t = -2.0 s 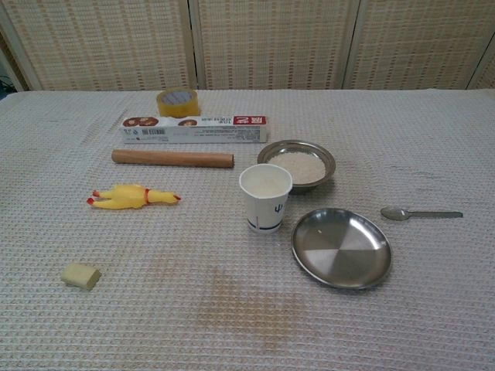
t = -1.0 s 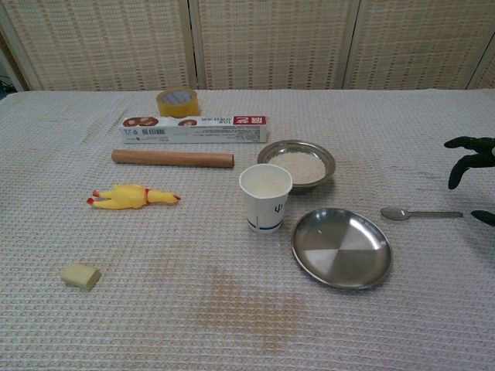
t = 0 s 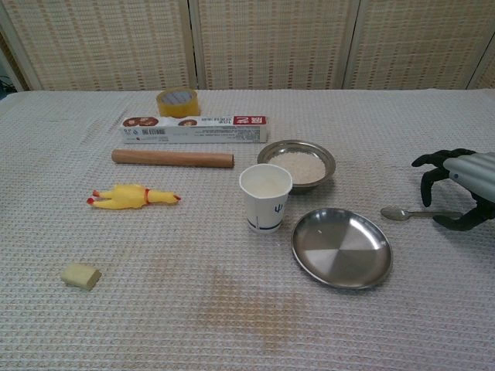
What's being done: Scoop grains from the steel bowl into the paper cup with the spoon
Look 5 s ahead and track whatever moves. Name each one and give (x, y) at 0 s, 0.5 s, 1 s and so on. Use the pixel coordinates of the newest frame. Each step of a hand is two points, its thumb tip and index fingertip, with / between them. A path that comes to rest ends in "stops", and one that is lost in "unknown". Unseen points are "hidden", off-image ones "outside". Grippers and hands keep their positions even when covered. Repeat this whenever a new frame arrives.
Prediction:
metal spoon: (421, 214) (421, 214) (422, 217) (422, 216) (422, 204) (420, 205) (425, 196) (394, 140) (356, 121) (333, 148) (320, 159)
five-fingered robot hand: (435, 218)/(427, 205) (430, 221)/(424, 209) (428, 223)/(426, 213) (428, 221)/(426, 211) (427, 209)/(427, 200) (426, 211)/(438, 203) (432, 202)/(446, 196) (403, 145)/(416, 137) (370, 122)/(381, 111) (348, 145)/(343, 136) (335, 158)/(331, 150)

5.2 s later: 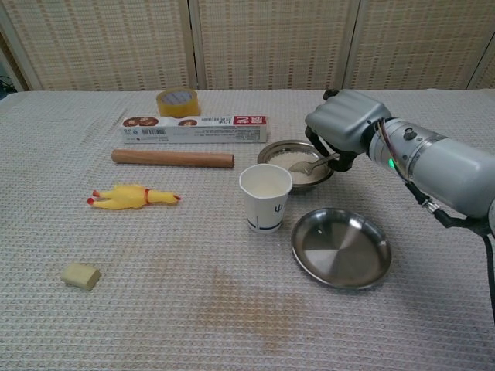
metal spoon: (316, 164) (316, 165) (323, 164) (328, 155) (317, 151) (305, 160) (300, 164) (292, 160) (286, 154) (294, 140) (329, 168)
five-fingered robot hand: (329, 164)/(326, 155) (327, 167)/(336, 157) (329, 168)/(340, 161) (331, 158)/(344, 153) (321, 154)/(333, 150) (311, 163)/(323, 157) (309, 167)/(321, 157) (306, 157)/(307, 146) (300, 148)/(293, 140) (306, 140)/(311, 130) (338, 174)/(352, 165)

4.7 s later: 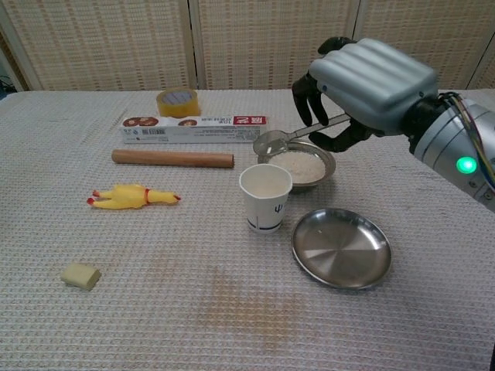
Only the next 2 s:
metal spoon: (301, 132) (347, 192) (346, 220) (347, 242) (350, 249)
five-fingered robot hand: (311, 136)/(325, 124) (357, 199)/(370, 192) (354, 225)/(364, 215) (358, 241)/(357, 220) (366, 241)/(352, 208)

